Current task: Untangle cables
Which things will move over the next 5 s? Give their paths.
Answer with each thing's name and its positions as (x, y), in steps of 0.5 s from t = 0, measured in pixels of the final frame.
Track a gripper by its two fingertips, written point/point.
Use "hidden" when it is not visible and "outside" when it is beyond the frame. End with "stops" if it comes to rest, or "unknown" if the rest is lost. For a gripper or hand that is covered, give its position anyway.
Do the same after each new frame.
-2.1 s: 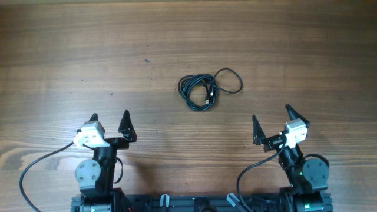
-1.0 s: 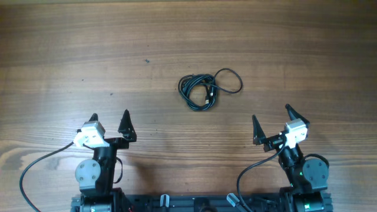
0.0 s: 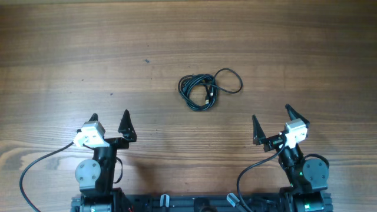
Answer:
robot's left gripper: (97, 114)/(126, 111) (97, 114)/(126, 111) (97, 114)/(126, 111) (97, 114)/(126, 111) (97, 114)/(126, 111) (96, 114)/(125, 111) (95, 114)/(124, 110) (84, 75)/(116, 67) (153, 77)/(179, 77) (163, 79)/(181, 75) (174, 82)/(186, 79)
robot's right gripper: (254, 116)/(285, 105) (254, 116)/(285, 105) (254, 116)/(285, 105) (254, 116)/(285, 105) (254, 116)/(285, 105) (253, 116)/(283, 106) (252, 116)/(282, 103) (250, 93)/(279, 80) (239, 68)/(265, 62) (235, 69)/(257, 66) (236, 69)/(257, 67)

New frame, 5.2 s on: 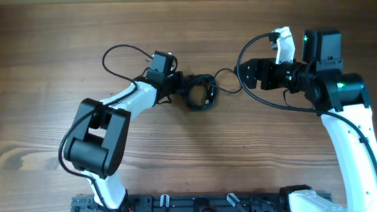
tangled black cables: (204, 90) (189, 83) (181, 81) (178, 82) (176, 84) (176, 85) (179, 83) (189, 86) (191, 89) (191, 88) (191, 85)
robot's left gripper: (175, 84)/(186, 81) (181, 82)/(181, 82) (166, 62)/(166, 62) (165, 62)/(165, 62) (164, 57)/(164, 57) (166, 58)/(166, 58) (157, 52)/(157, 52) (147, 73)/(149, 70) (151, 80)/(168, 74) (157, 79)/(172, 77) (159, 83)/(171, 83)
robot's right gripper: (236, 69)/(257, 67) (236, 67)/(257, 65) (204, 59)/(218, 60) (181, 64)/(193, 66) (183, 70)/(195, 58) (172, 82)/(177, 68) (184, 73)/(184, 72) (200, 75)/(200, 75) (199, 76)/(199, 76) (197, 76)/(198, 76) (198, 73)/(198, 73)

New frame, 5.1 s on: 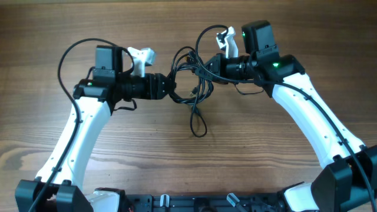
tangled black cables: (191, 85) (190, 84) (184, 77) (185, 72) (187, 69) (185, 67) (184, 69) (182, 80) (180, 87) (187, 86) (187, 80)
robot's left gripper: (164, 84)/(175, 85) (179, 81)/(179, 81) (171, 79)/(172, 78) (171, 79)/(171, 78) (178, 82)/(178, 81) (182, 83)/(182, 82) (165, 97)/(177, 82) (161, 83)/(175, 79) (169, 80)/(171, 80) (176, 80)/(177, 80) (179, 79)/(179, 79)
robot's right gripper: (197, 72)/(198, 72) (200, 72)/(200, 72) (207, 72)/(224, 75) (198, 73)/(211, 70) (188, 67)/(199, 69) (179, 62)/(186, 64) (186, 70)/(187, 71) (184, 79)/(185, 79) (181, 87)/(182, 87) (198, 78)/(199, 78) (205, 73)/(211, 73)

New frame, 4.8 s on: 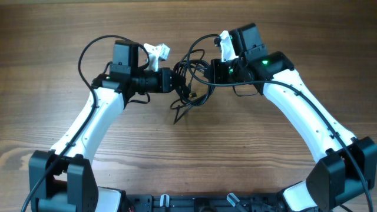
tangled black cables: (192, 83) (179, 77) (182, 78) (183, 79) (182, 79) (186, 76) (191, 73) (195, 68) (194, 65) (190, 70) (186, 78)
robot's left gripper: (183, 80)/(184, 80) (169, 75)/(169, 75) (174, 75)/(174, 75) (176, 75)/(176, 75) (178, 75)/(178, 75) (178, 75)/(179, 74) (174, 73)/(179, 72) (177, 77)/(185, 76) (175, 70)/(184, 67) (178, 71)/(179, 71) (169, 80)/(169, 80)
robot's right gripper: (207, 73)/(209, 73) (209, 64)/(223, 65) (178, 66)/(188, 66) (165, 62)/(177, 63) (170, 60)/(175, 61) (175, 60)/(175, 60) (190, 60)/(190, 60) (191, 59)/(191, 59) (188, 64)/(188, 64) (200, 53)/(201, 53) (194, 73)/(207, 72)

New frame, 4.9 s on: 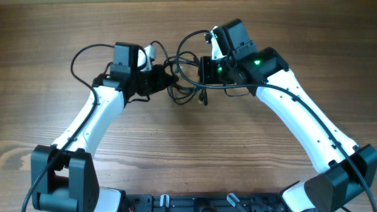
tangled black cables: (186, 77) (187, 83) (189, 82) (191, 81) (192, 80) (193, 79) (193, 79) (195, 78) (198, 78) (201, 60) (201, 59)
robot's left gripper: (172, 79)/(172, 79) (175, 85)/(175, 85) (177, 85)/(177, 85) (181, 82)/(181, 82) (181, 82)/(181, 82) (182, 82)/(182, 82) (183, 85)/(183, 85) (164, 78)/(167, 76) (167, 75)/(169, 74) (177, 79)/(186, 73) (196, 77)/(207, 73)
robot's right gripper: (199, 72)/(202, 72) (182, 57)/(198, 55) (176, 73)/(188, 73) (171, 71)/(179, 69) (172, 72)/(178, 71) (183, 70)/(184, 69) (213, 28)/(214, 28) (205, 56)/(206, 56) (206, 48)/(206, 48) (206, 28)/(206, 28) (201, 32)/(201, 32)

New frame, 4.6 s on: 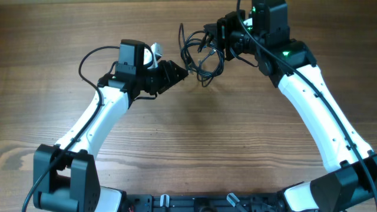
tangled black cables: (201, 57) (201, 60) (201, 63) (204, 69) (200, 80) (174, 62) (174, 64) (175, 64) (181, 68) (186, 72) (196, 78)
robot's left gripper: (178, 79)/(187, 73) (193, 75)/(205, 71) (189, 76)/(203, 68) (194, 78)/(194, 78) (193, 95)/(193, 94) (176, 75)/(176, 75) (176, 74)/(176, 74) (175, 74)/(176, 74) (175, 74)/(176, 74) (173, 75)/(178, 72) (160, 88)/(171, 76)
robot's right gripper: (206, 28)/(206, 29) (200, 32)/(201, 33) (197, 35)/(197, 35) (198, 34)/(198, 35) (227, 20)/(242, 38) (192, 52)/(211, 43) (194, 63)/(209, 48) (190, 68)/(195, 61) (192, 68)/(193, 65) (196, 60)/(197, 60) (217, 58)/(218, 58)

